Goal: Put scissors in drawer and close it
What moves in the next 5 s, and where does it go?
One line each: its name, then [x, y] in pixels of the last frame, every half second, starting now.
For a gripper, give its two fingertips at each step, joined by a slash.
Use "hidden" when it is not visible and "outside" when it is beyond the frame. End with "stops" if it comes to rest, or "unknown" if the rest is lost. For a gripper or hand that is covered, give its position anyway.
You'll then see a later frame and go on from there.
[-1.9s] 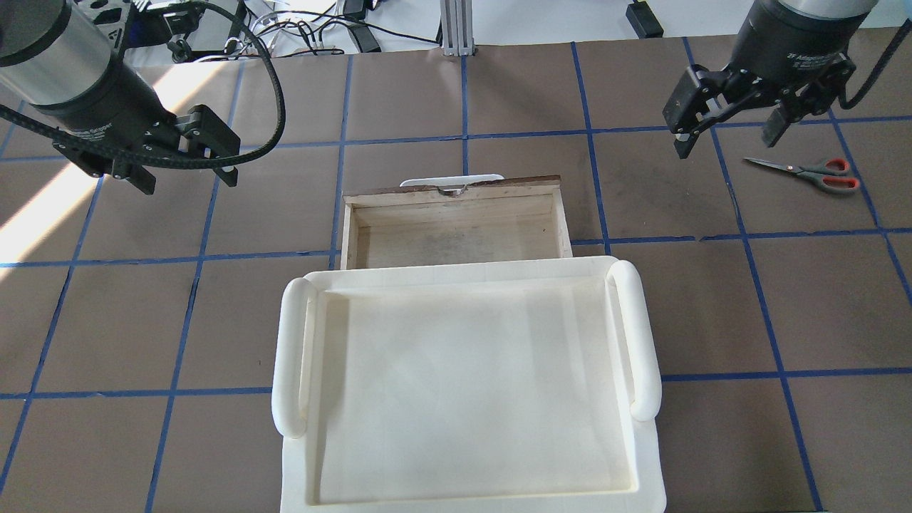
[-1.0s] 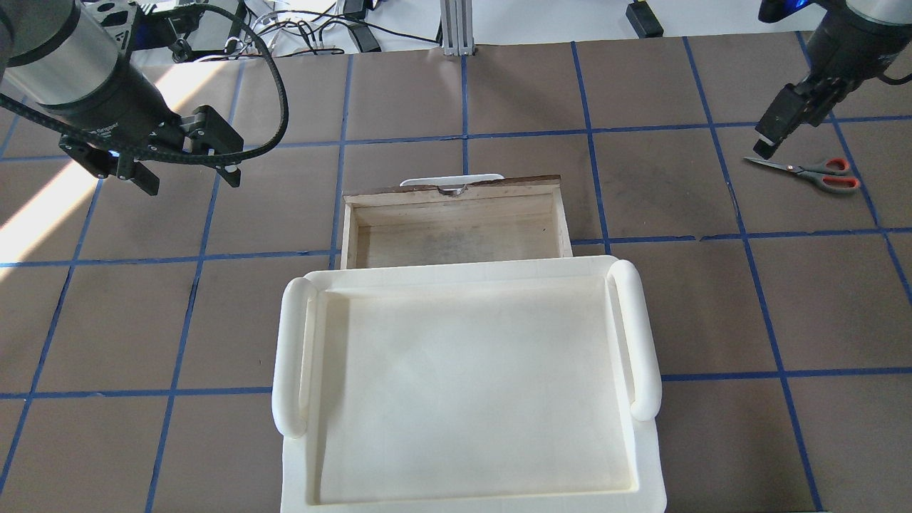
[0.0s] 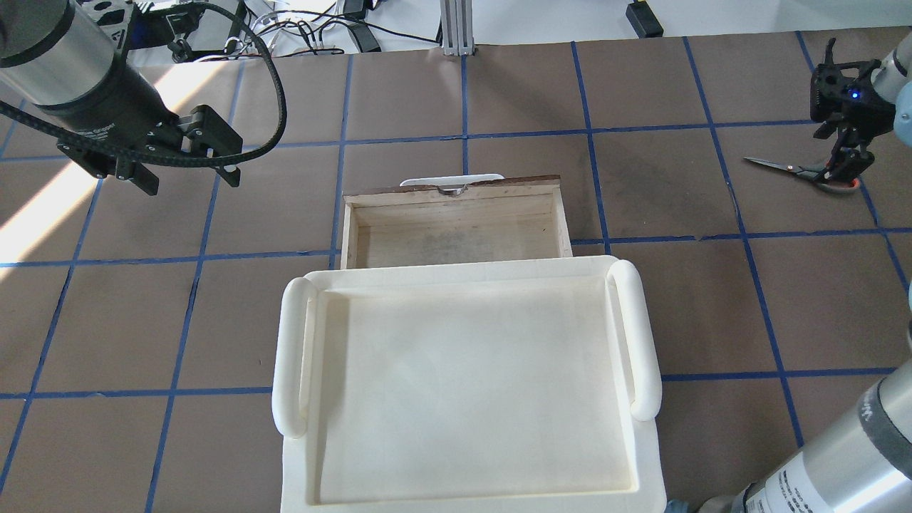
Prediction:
scissors with orange-grey handles: [808, 172] [808, 172] [808, 172] [808, 172] [808, 172] [810, 175] [815, 175] [824, 146] [778, 108] [679, 100] [570, 141]
robot's right gripper: [822, 179]/[823, 137] [815, 182]/[815, 144] [809, 190]/[806, 153] [810, 191]/[806, 157] [809, 193]/[804, 160] [809, 191]/[806, 166] [813, 185]/[811, 169] [828, 155]/[826, 139] [780, 116]/[781, 98] [661, 108]/[662, 88] [541, 145]/[543, 124]

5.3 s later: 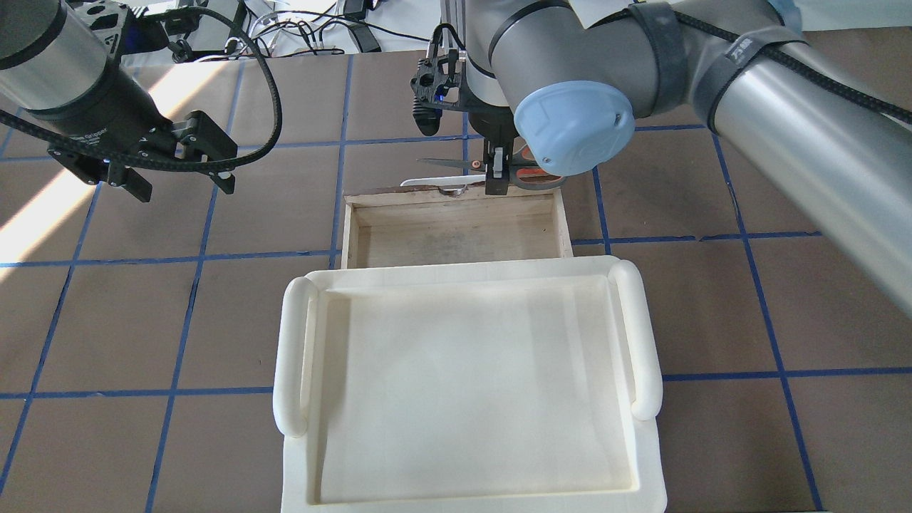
scissors with orange-grey handles: [499, 168] [477, 193] [456, 218] [446, 233] [446, 248] [446, 249] [444, 249] stops
robot's right gripper: [496, 183]/[497, 162] [478, 228]/[479, 207] [456, 235]/[457, 215] [444, 247]/[447, 226] [453, 265]/[455, 245] [449, 263]/[452, 243] [449, 264]/[452, 244] [449, 267]/[452, 247] [444, 273]/[446, 253] stops

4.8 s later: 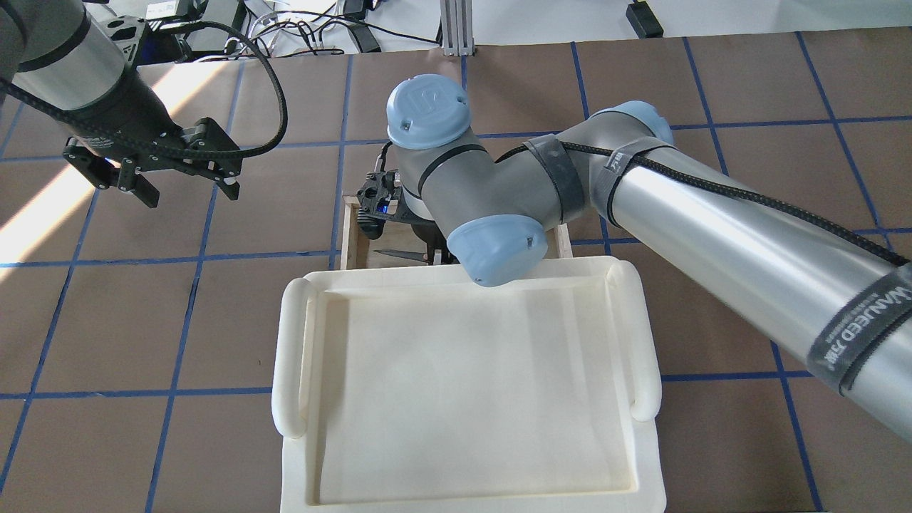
robot's left gripper: [160, 201]/[234, 194] [159, 201]/[233, 195] [152, 200]/[227, 194] [157, 186]/[232, 180] [172, 169]/[245, 159] [234, 131]/[300, 119] [307, 133]/[365, 120] [358, 152]/[411, 138] [380, 175]/[430, 162] [382, 190]/[433, 179] [383, 198]/[437, 187]
robot's right gripper: [444, 274]/[447, 254] [440, 282]/[446, 233] [447, 233]/[457, 179] [544, 168]/[565, 119] [613, 130]/[661, 94] [631, 113]/[705, 95] [640, 117]/[721, 105] [638, 120]/[718, 109] [638, 125]/[717, 113] [637, 136]/[715, 125] [637, 145]/[715, 134]

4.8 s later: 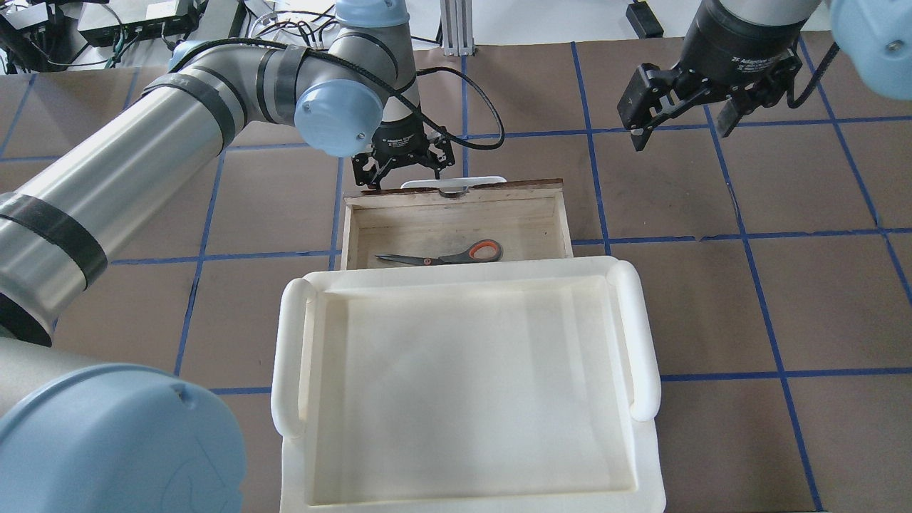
wooden drawer with white handle: [456, 239] [456, 253] [456, 268] [458, 286] [458, 306] [459, 325] hidden hidden hidden hidden hidden
robot's left gripper: [383, 195]/[435, 183] [381, 203]/[435, 192] [379, 215]/[436, 205] [377, 231]/[435, 223] [375, 250]/[434, 242] [381, 265]/[441, 260] [380, 276]/[441, 272] [379, 276]/[441, 271] [380, 198]/[439, 188] [329, 127]/[391, 119] [251, 104]/[317, 97]

